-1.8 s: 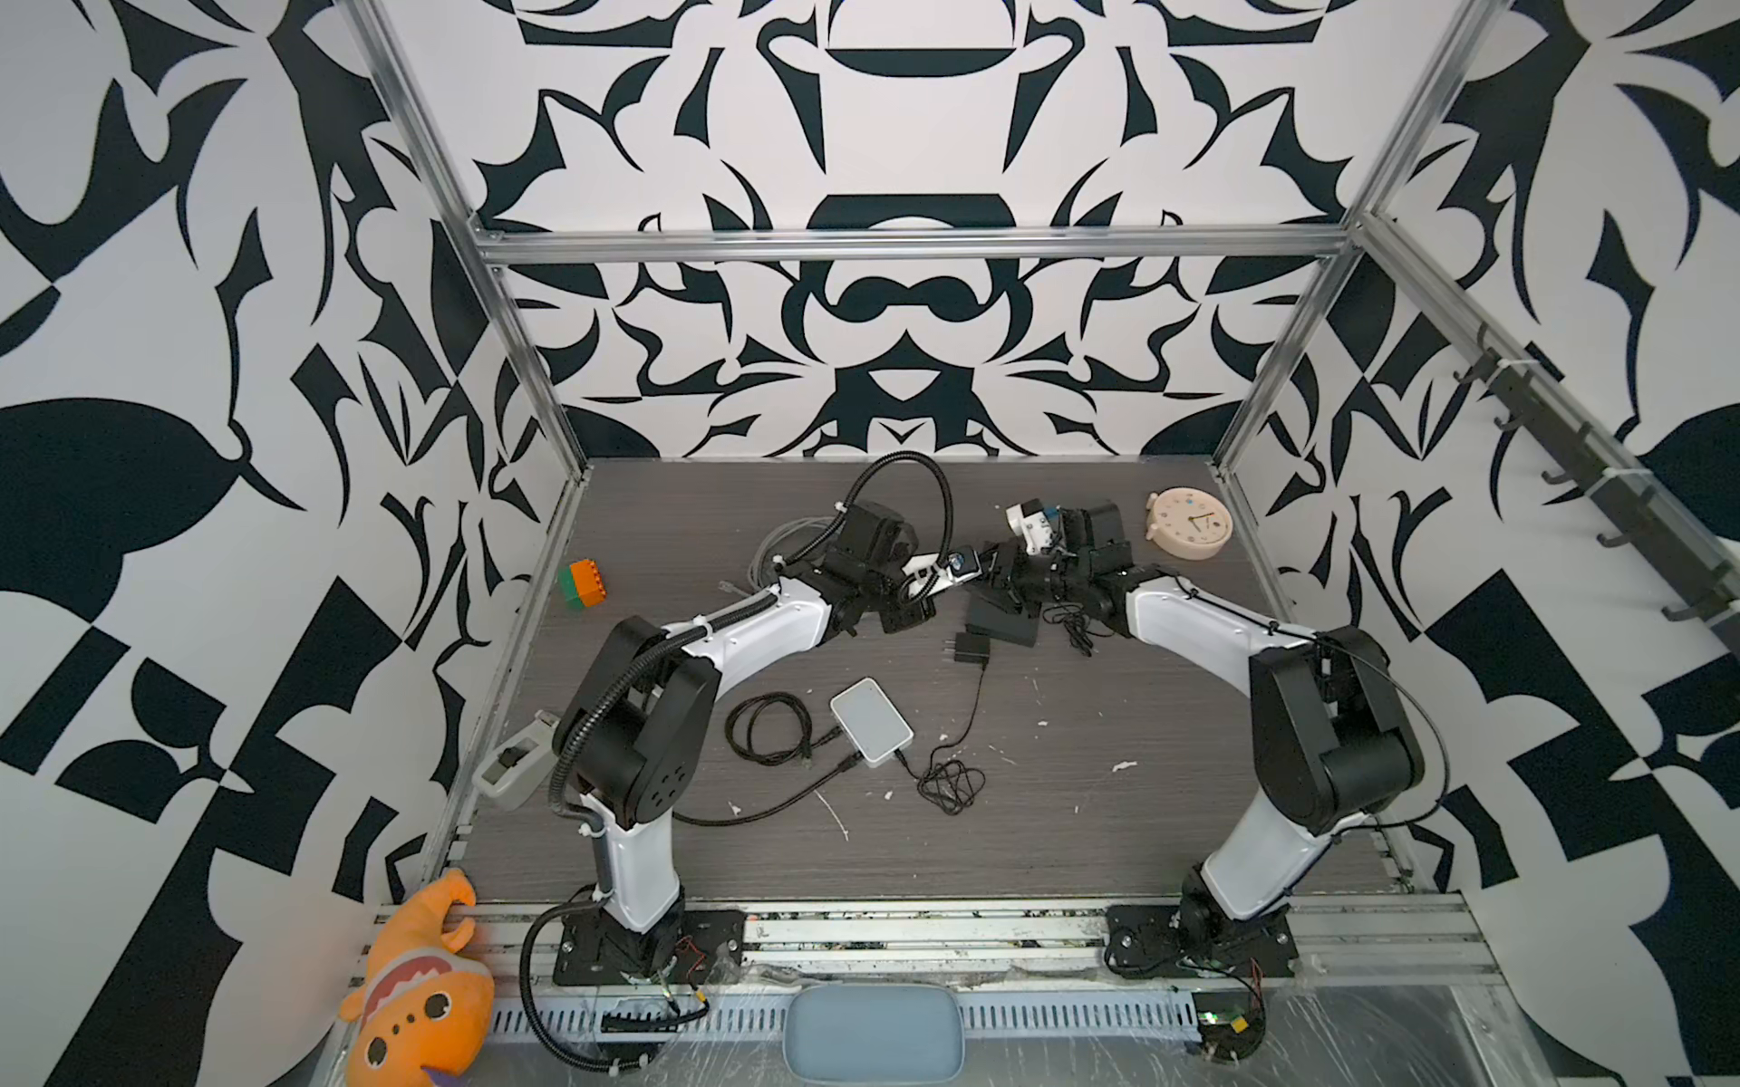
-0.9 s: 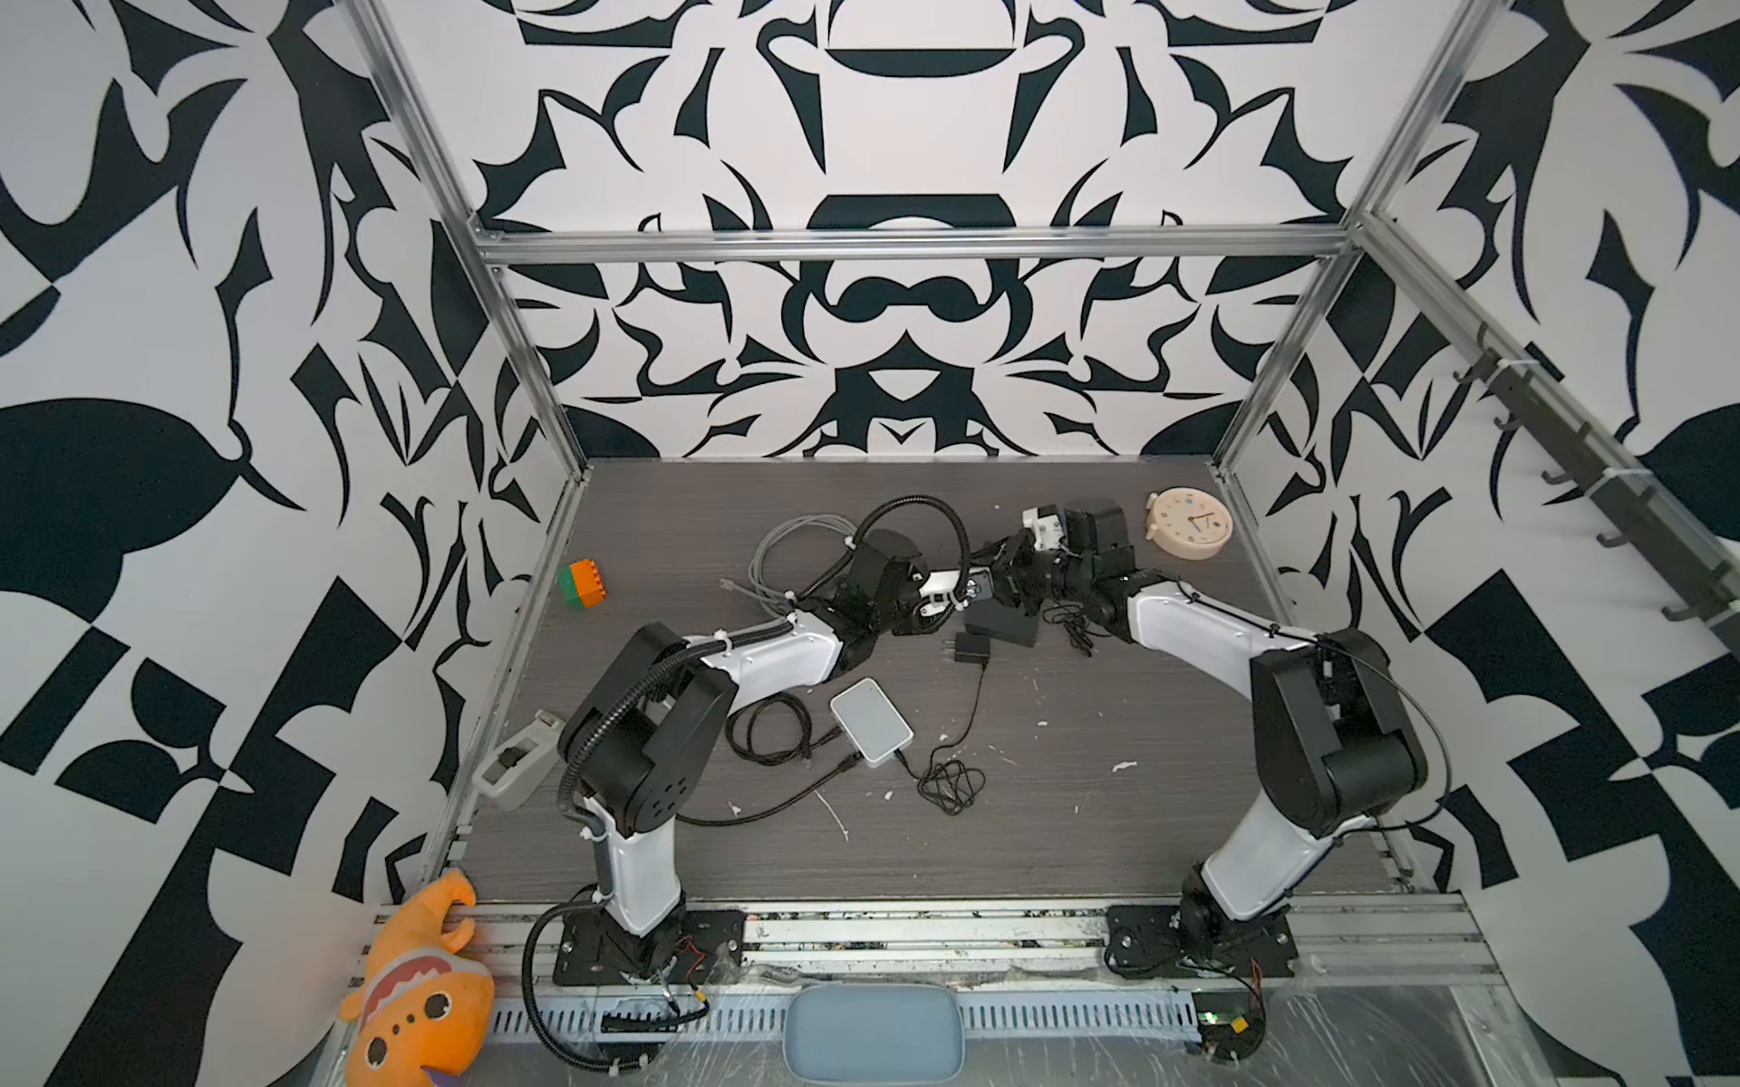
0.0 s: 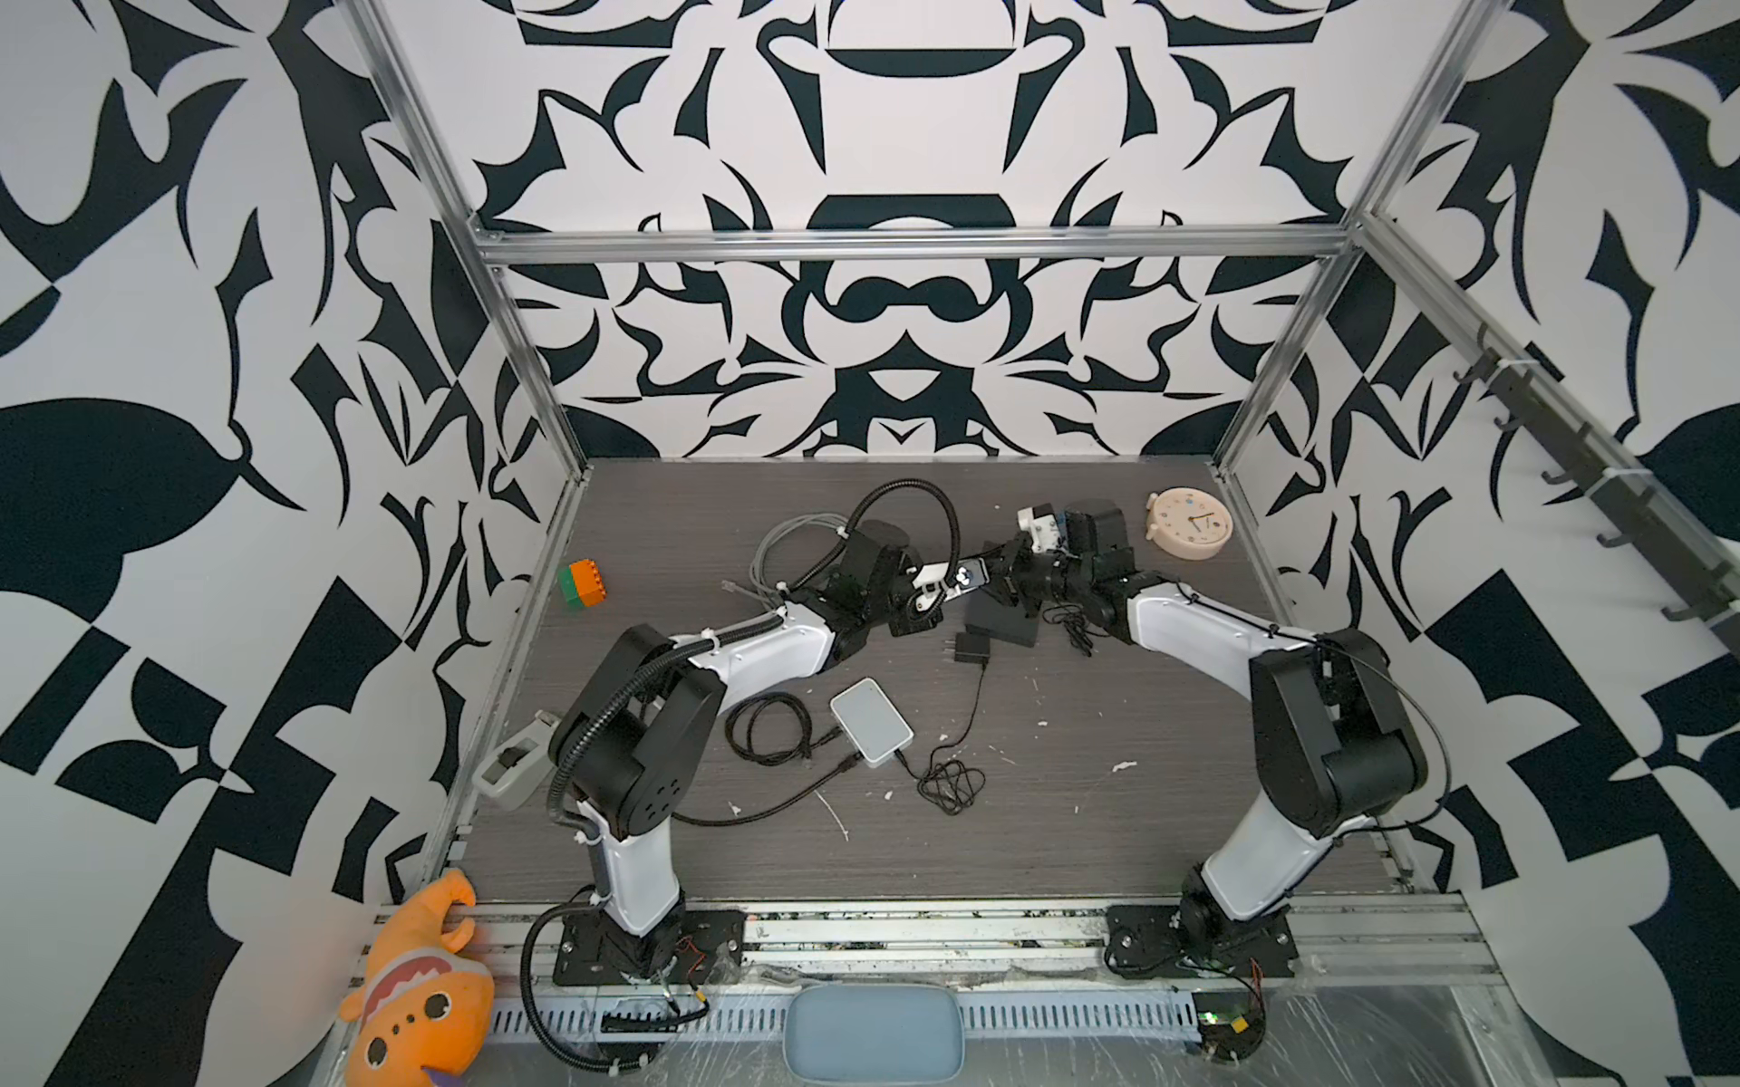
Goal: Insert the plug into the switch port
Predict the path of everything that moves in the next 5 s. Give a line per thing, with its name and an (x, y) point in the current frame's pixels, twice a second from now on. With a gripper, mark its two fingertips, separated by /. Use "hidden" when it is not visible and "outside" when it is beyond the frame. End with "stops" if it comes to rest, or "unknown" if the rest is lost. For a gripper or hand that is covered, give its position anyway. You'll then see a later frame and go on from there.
grey ethernet cable: (818, 563) (823, 563) (826, 567) (826, 575) (826, 583) (826, 590) stops

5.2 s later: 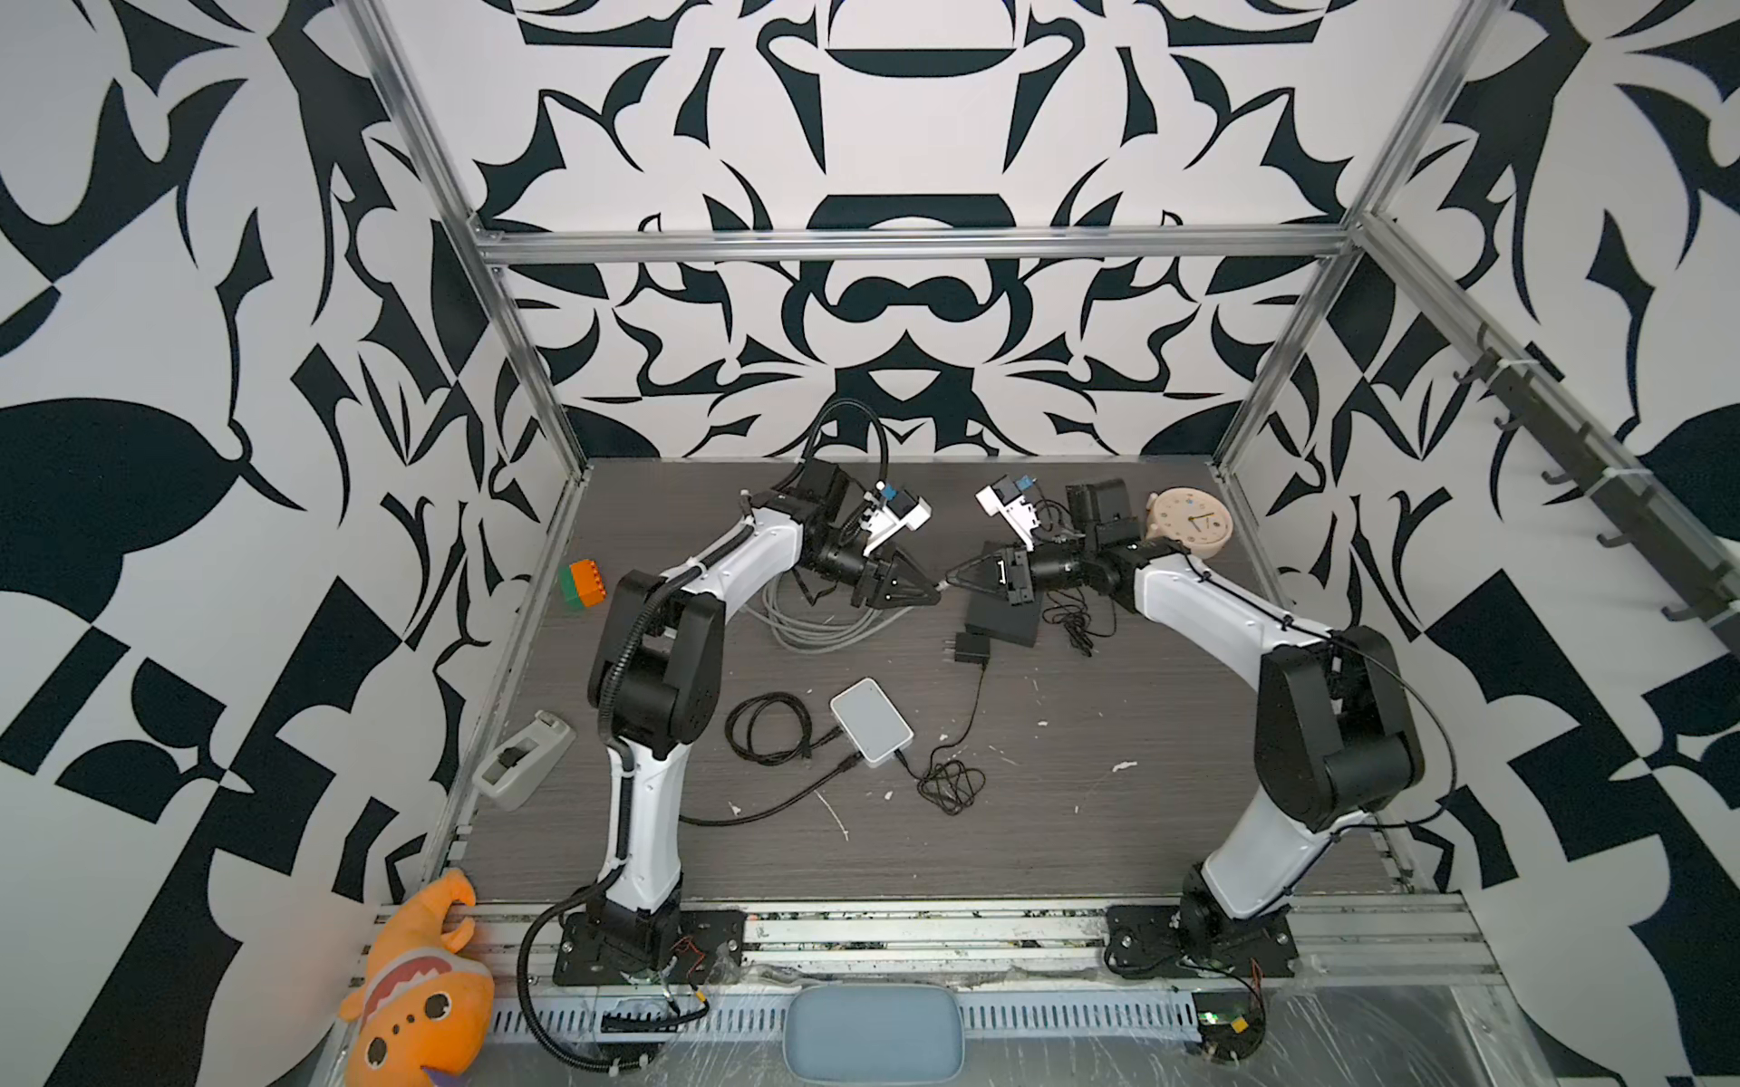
grey ethernet cable: (826, 603) (826, 603) (826, 595) (824, 595) (824, 595) (824, 595) (824, 590) (825, 579) (827, 570) (829, 568) (850, 581)
robot's left gripper: (937, 590)/(936, 599) (930, 575)/(936, 593) (942, 578)/(948, 598) (930, 578)/(935, 595) (935, 585)/(940, 597) (940, 586)/(943, 593) (940, 587)/(941, 591) (924, 596)/(925, 599) (929, 617)/(930, 620) (947, 618)/(948, 621) (982, 638)/(983, 641)
robot's right gripper: (949, 580)/(949, 580) (953, 589)/(953, 590) (954, 581)/(955, 581) (954, 581)/(955, 581) (955, 583)/(955, 584) (955, 582)/(955, 582) (957, 580)/(959, 586) (1032, 590)/(1044, 602) (1036, 613)/(1057, 626) (1029, 599)/(1051, 611) (1037, 593)/(1061, 602)

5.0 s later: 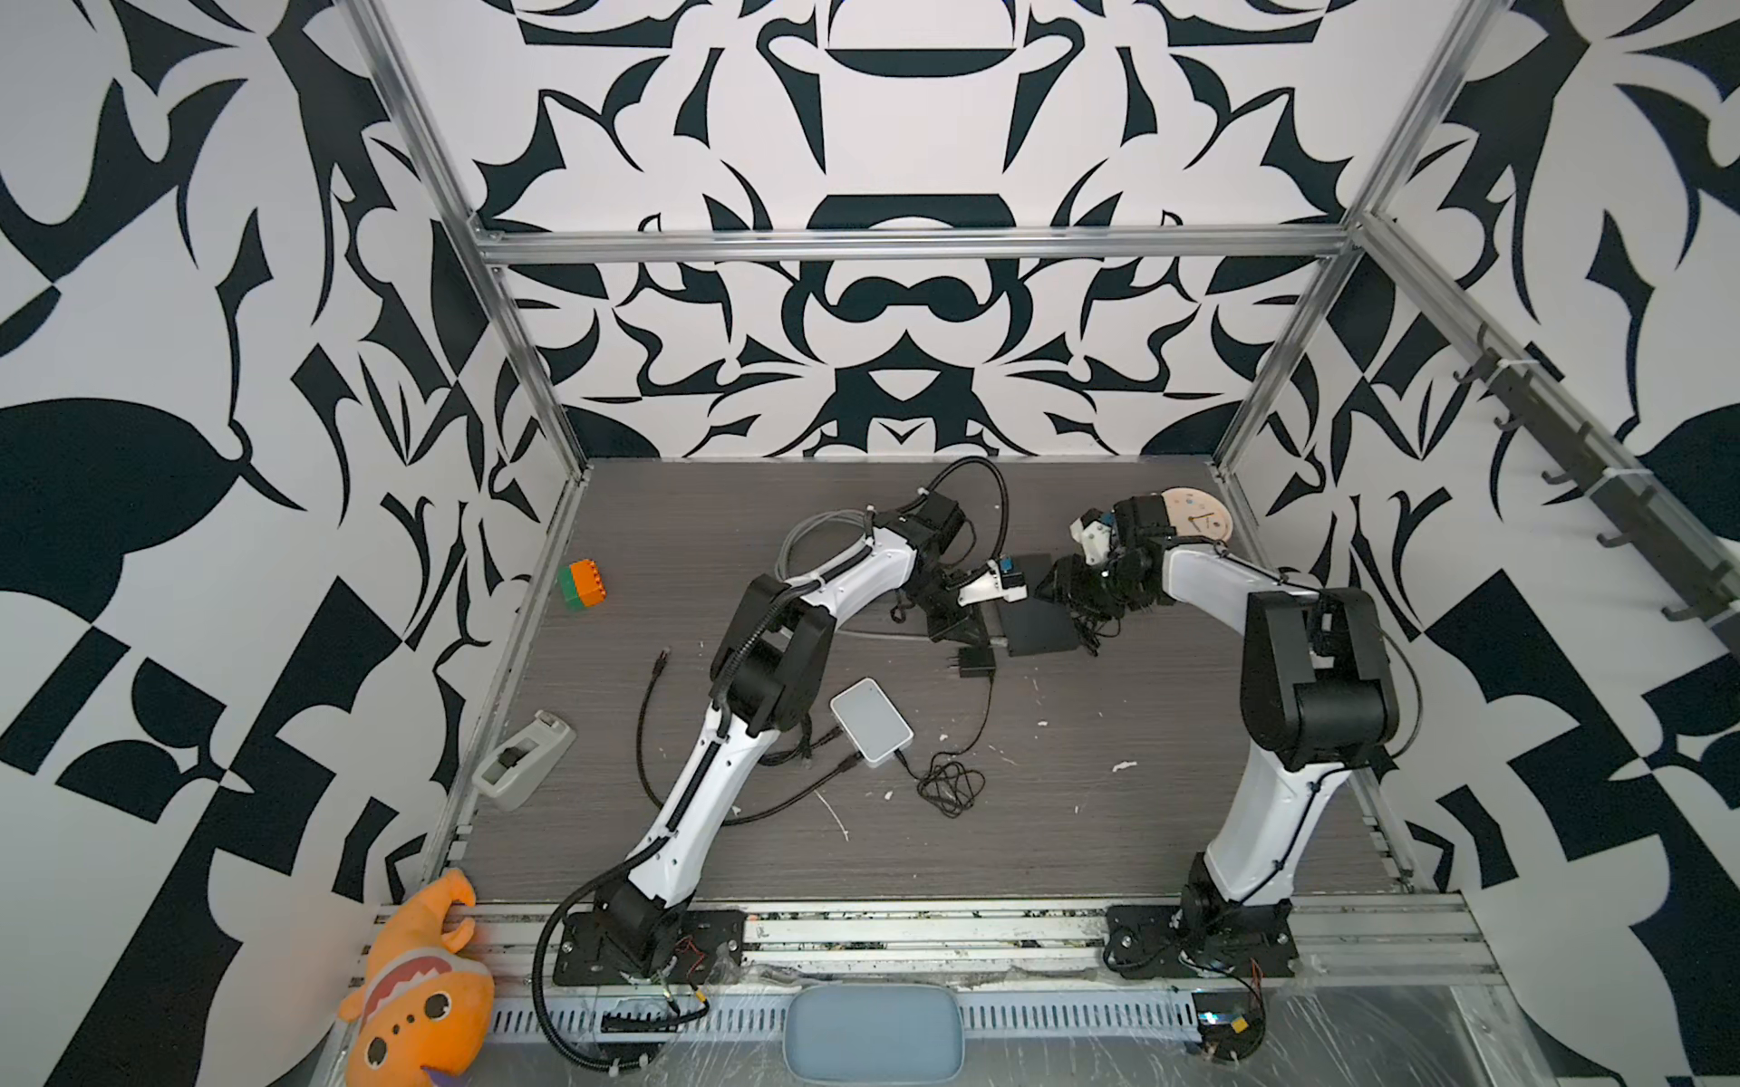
robot's left gripper: (982, 638)/(983, 642) (964, 597)/(966, 600) (976, 612)/(978, 614) (976, 626)/(979, 627) stops

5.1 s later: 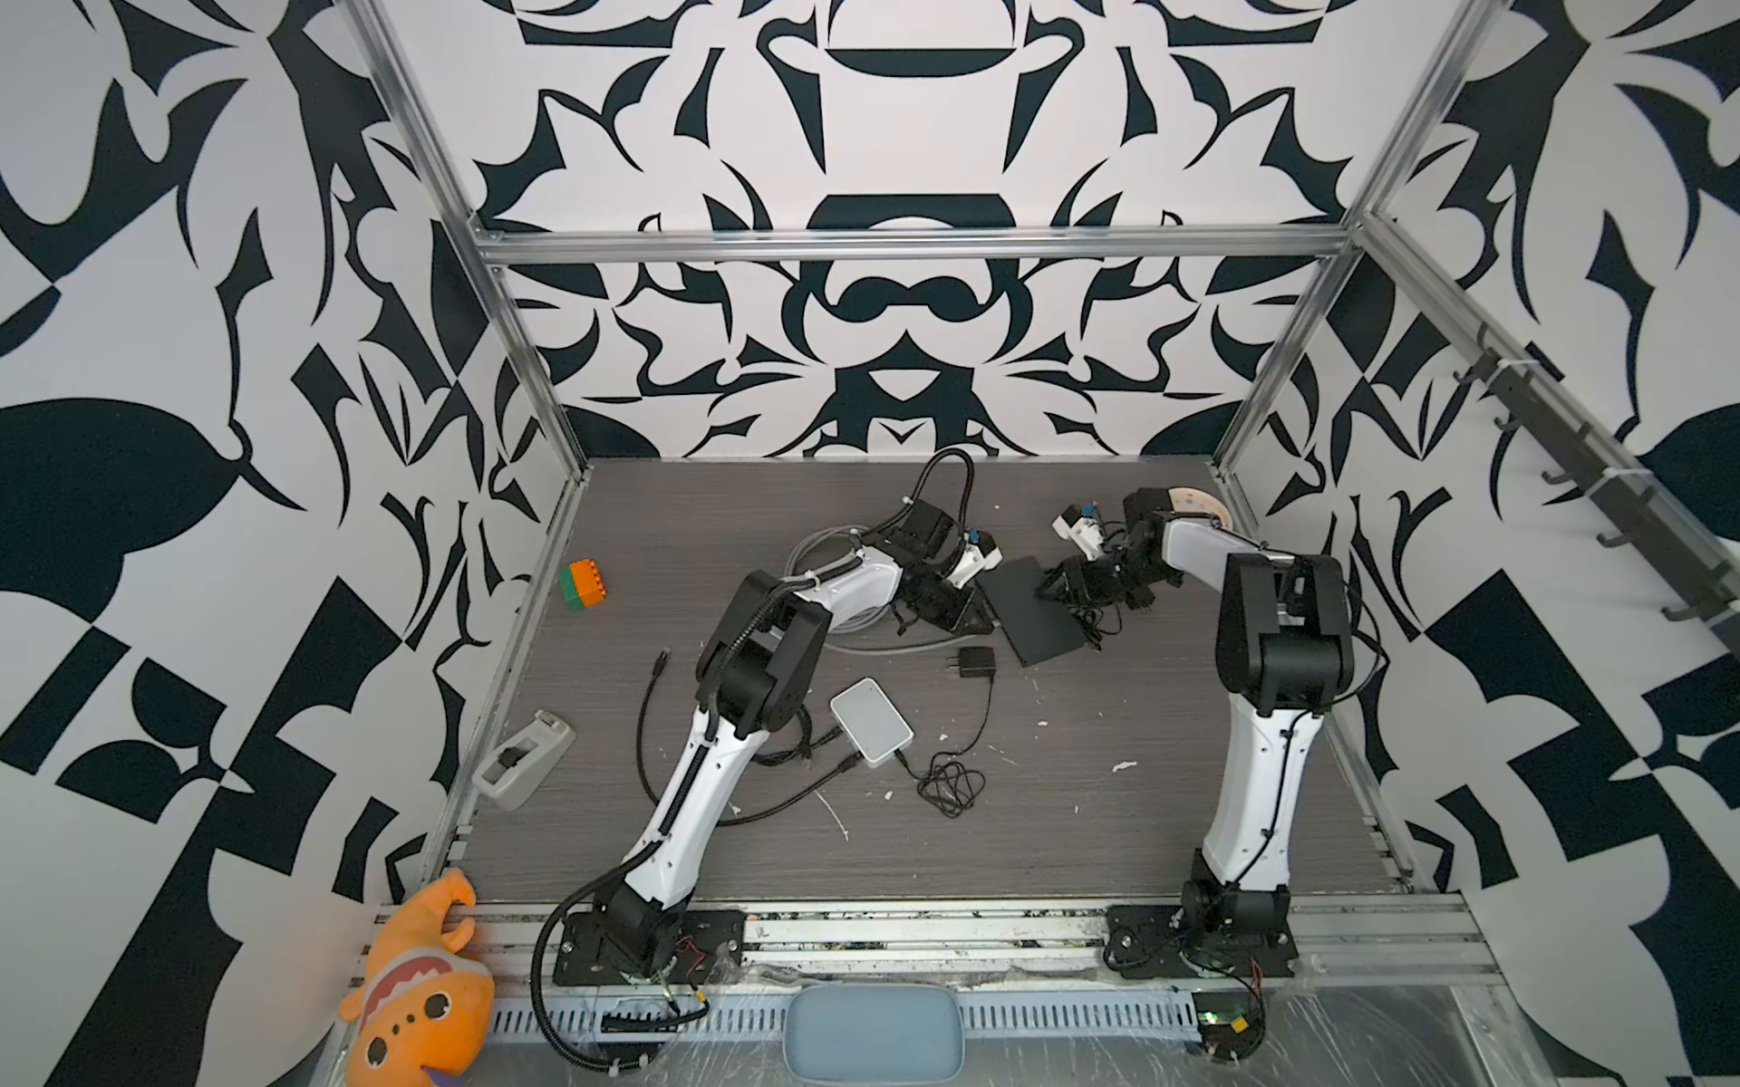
grey ethernet cable: (865, 595) (865, 598) (869, 598) (873, 598) (870, 595) (870, 592) (849, 578) (823, 561) stops
dark grey network switch: (1036, 611) (1036, 611) (1036, 605) (1033, 598) (1031, 592) (1032, 587) (1010, 595) (984, 604) (979, 606) (985, 595) (991, 594)
robot's left gripper: (990, 627)/(993, 629) (991, 628)/(994, 629) (993, 626)/(996, 626) (998, 615)/(1000, 613) (995, 604)/(997, 602) (994, 595)/(996, 593) (953, 576)/(965, 573) (904, 562)/(920, 567) (910, 588)/(922, 606) (926, 596)/(928, 600) (938, 609)/(939, 613)
robot's right gripper: (1035, 601)/(1048, 601) (1035, 602)/(1047, 601) (1035, 602)/(1047, 601) (1035, 592)/(1046, 589) (1035, 590)/(1045, 587) (1040, 587)/(1050, 584) (1003, 646)/(1012, 649) (999, 642)/(1010, 646) (998, 628)/(1010, 633) (1001, 602)/(1018, 608) (988, 593)/(1004, 594)

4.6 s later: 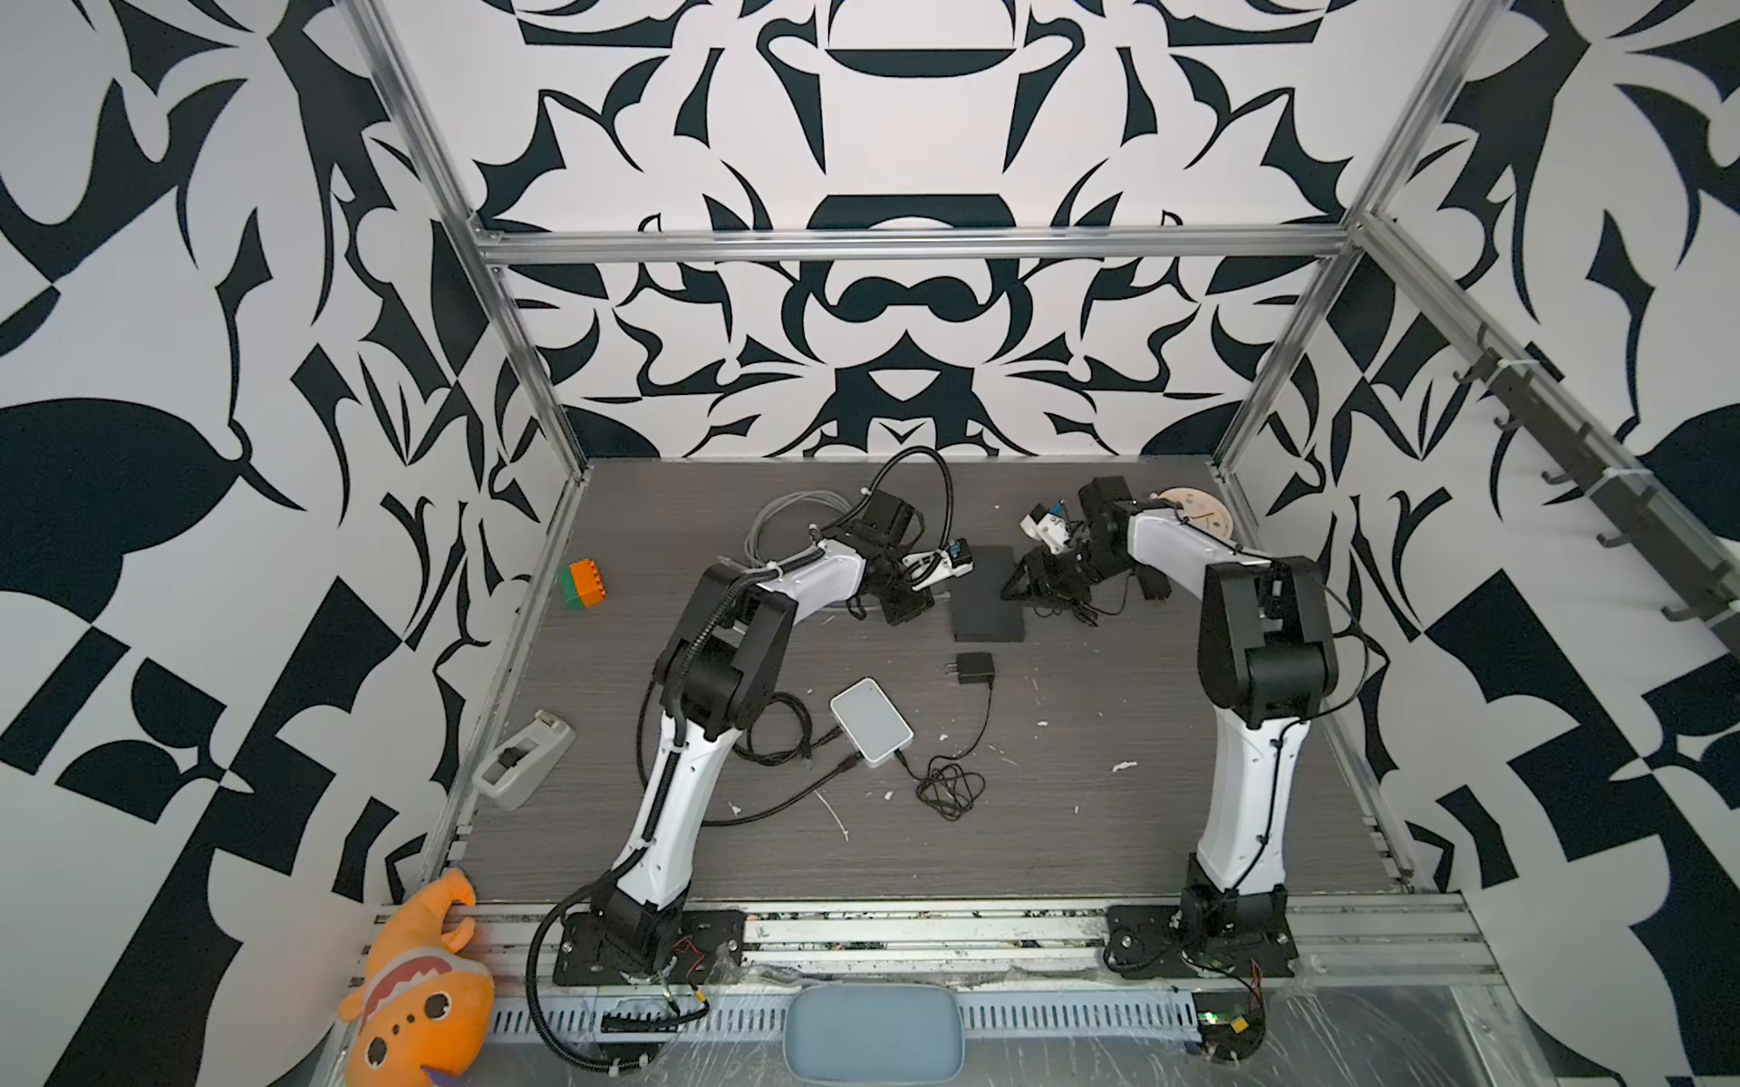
robot's right gripper: (1001, 597)/(1018, 602) (989, 594)/(1005, 595) (1009, 586)/(1035, 586) (1004, 602)/(1023, 602) (1001, 607)/(1017, 604) (991, 602)/(1005, 595) (990, 612)/(1002, 606) (943, 653)/(954, 652) (981, 600)/(1001, 603) (1005, 602)/(1031, 607) (1010, 602)/(1035, 606)

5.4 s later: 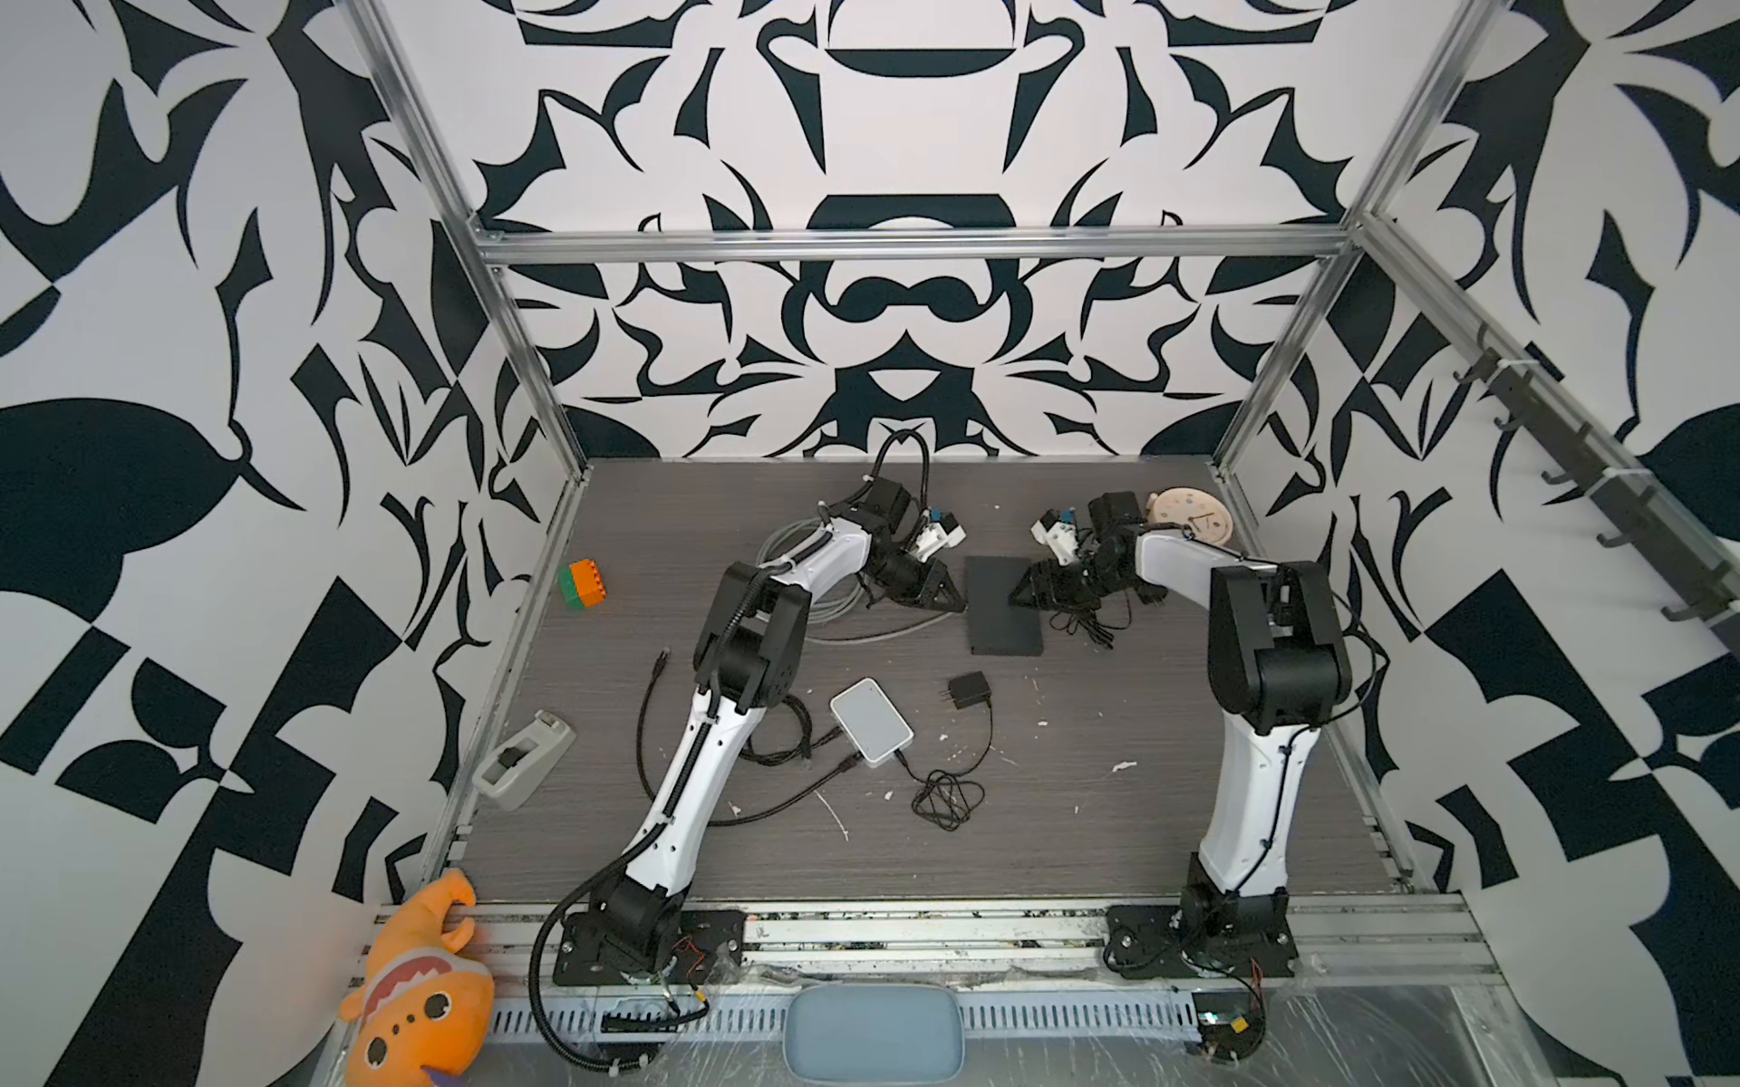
grey ethernet cable: (843, 587) (845, 587) (845, 587) (847, 589) (848, 590) (848, 590) (848, 589) (847, 586) (840, 582) (811, 551) (813, 554)
dark grey network switch: (1003, 606) (1003, 606) (1003, 601) (1003, 595) (1003, 592) (1003, 592) (1003, 592) (1000, 594) (984, 601) (961, 622) (962, 622)
thin black bundled power cord: (1093, 620) (1093, 620) (1093, 614) (1090, 606) (1087, 601) (1087, 601) (1087, 601) (1087, 605) (1087, 625) (1071, 649) (1071, 649)
robot's left gripper: (959, 610)/(964, 610) (960, 609)/(964, 608) (964, 608)/(966, 607) (964, 606)/(967, 604) (965, 604)/(967, 602) (964, 603)/(967, 601) (964, 603)/(967, 601) (965, 602)/(967, 600) (953, 588)/(962, 584) (920, 568)/(937, 567) (835, 527)/(896, 540)
robot's right gripper: (1009, 601)/(1032, 604) (1010, 604)/(1030, 605) (1008, 600)/(1027, 600) (1004, 593)/(1023, 591) (1004, 594)/(1022, 591) (1003, 592)/(1020, 590) (1002, 592)/(1020, 589) (1000, 590)/(1019, 589) (1000, 611)/(1018, 612) (997, 594)/(1012, 598) (1031, 600)/(1085, 597)

